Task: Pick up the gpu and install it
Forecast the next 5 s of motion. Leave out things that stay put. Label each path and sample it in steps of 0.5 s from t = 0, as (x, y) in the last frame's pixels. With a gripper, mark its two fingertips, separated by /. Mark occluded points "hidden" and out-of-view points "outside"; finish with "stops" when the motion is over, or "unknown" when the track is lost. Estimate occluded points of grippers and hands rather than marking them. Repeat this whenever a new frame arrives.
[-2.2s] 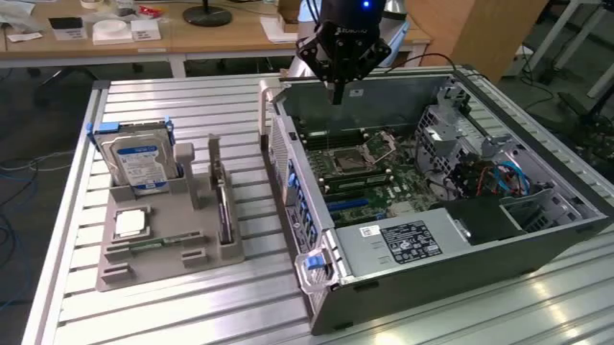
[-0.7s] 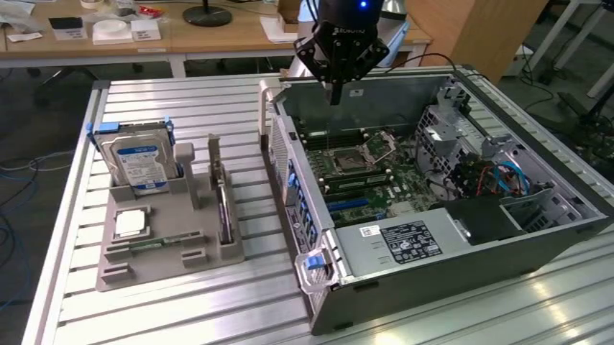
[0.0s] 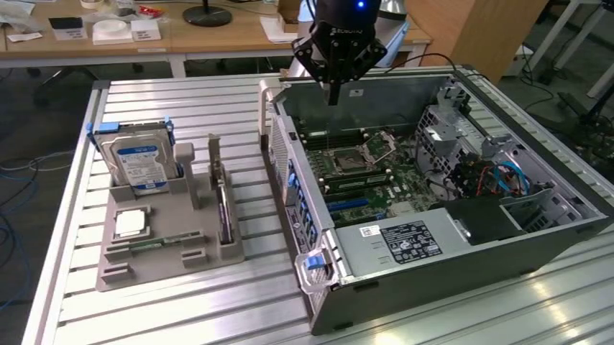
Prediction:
gripper: (330, 102)/(330, 102) (329, 102)/(329, 102) (328, 102)/(328, 102) (325, 103)/(325, 103) (324, 103)/(324, 103) (324, 103)/(323, 103) (323, 103)/(322, 103) (321, 103)/(321, 103) (320, 104)/(319, 104) stops

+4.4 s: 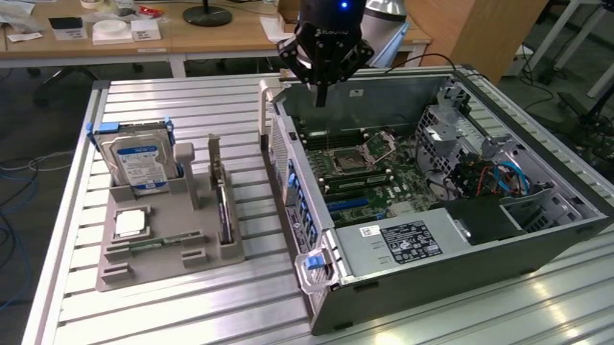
gripper: (318, 104)/(317, 104) (316, 104)/(315, 104) (313, 104)/(313, 104) (310, 104)/(310, 105) (308, 105)/(307, 105) (305, 105)/(304, 105) (302, 105)/(302, 105) (299, 106)/(299, 106) (297, 106)/(296, 106) (293, 107)/(293, 107) (291, 107)/(290, 107)

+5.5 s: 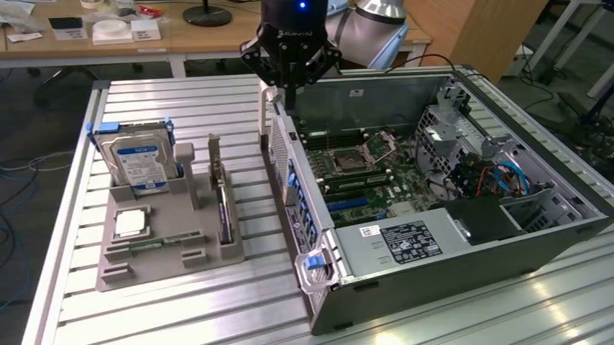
gripper: (288, 107)/(287, 107) (286, 107)/(285, 107) (283, 108)/(282, 108) (280, 108)/(279, 108) (276, 109)/(276, 109) (273, 109)/(273, 109) (270, 109)/(270, 109) (267, 110)/(267, 110) (264, 110)/(263, 110) (261, 111)/(260, 111) (257, 111)/(257, 111)

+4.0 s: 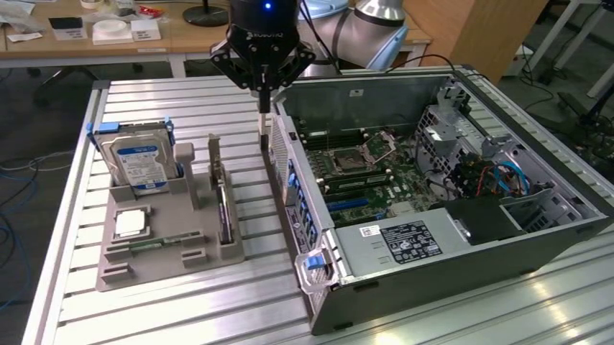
gripper: (264, 110)/(263, 110) (261, 111)/(260, 111) (257, 111)/(257, 111) (254, 111)/(254, 111) (251, 112)/(250, 112) (248, 112)/(247, 112) (244, 113)/(244, 113) (241, 113)/(241, 113) (238, 114)/(237, 114) (234, 114)/(234, 114) (231, 114)/(230, 114)

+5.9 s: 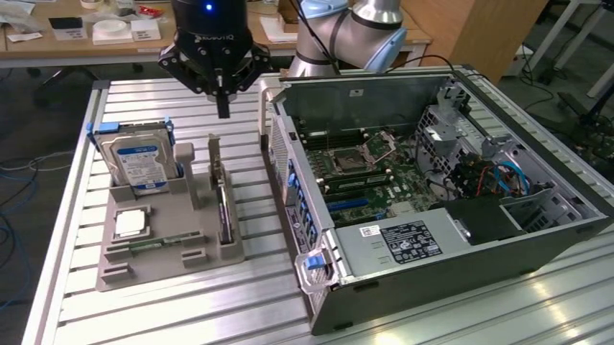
gripper: (224, 115)/(224, 115) (220, 116)/(220, 116) (217, 116)/(216, 116) (213, 117)/(212, 117) (209, 117)/(209, 117) (205, 118)/(204, 118) (201, 118)/(200, 118) (197, 119)/(196, 119) (193, 119)/(192, 119) (193, 119)/(192, 119) (203, 119)/(203, 119)

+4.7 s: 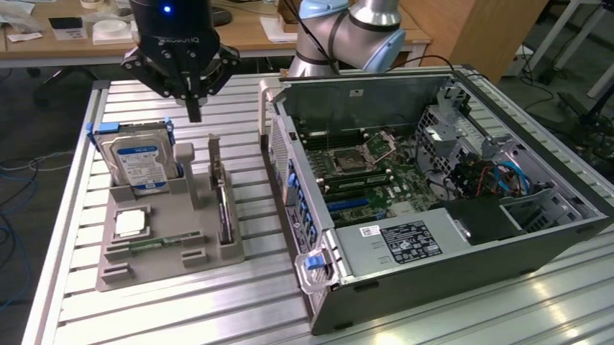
gripper: (196, 119)/(196, 119) (207, 119)/(207, 119) (210, 119)/(209, 119) (210, 119)/(209, 119) (210, 119)/(209, 119) (210, 119)/(209, 119) (216, 119)/(204, 120) (222, 118)/(197, 119) (228, 117)/(190, 119) (228, 117)/(190, 120) (228, 120)/(190, 124)

